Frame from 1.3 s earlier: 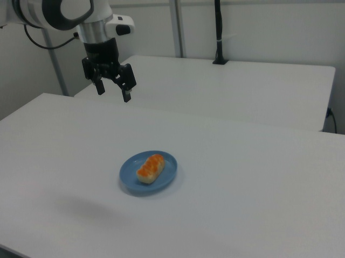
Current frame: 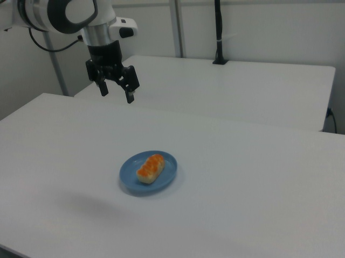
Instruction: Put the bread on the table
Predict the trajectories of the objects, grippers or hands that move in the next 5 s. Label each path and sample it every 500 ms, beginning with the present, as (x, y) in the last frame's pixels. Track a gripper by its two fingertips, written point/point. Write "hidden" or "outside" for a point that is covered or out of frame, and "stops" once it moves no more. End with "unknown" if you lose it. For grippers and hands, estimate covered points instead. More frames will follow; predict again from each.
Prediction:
golden bread roll: (150, 169) (150, 169) (150, 169) (150, 169) (150, 169) (150, 169) (150, 168) (124, 155) (88, 142) (72, 155) (74, 157)
gripper: (130, 102)/(106, 96) (130, 102)/(106, 96) (132, 104)/(108, 99) (146, 115)/(121, 113) (153, 139)/(131, 134) (163, 158)/(142, 153) (163, 166)/(144, 161) (143, 154)/(135, 153) (86, 138)/(78, 136) (77, 152)/(70, 150) (85, 153)/(71, 149)

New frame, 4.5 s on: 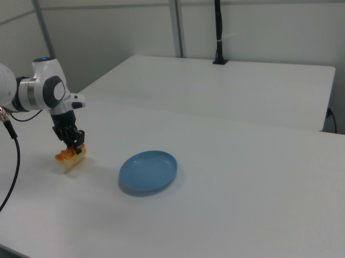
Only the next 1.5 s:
gripper: (78, 153)/(71, 151) (85, 152)/(71, 148) (93, 133)/(78, 129) (107, 110)/(88, 103)

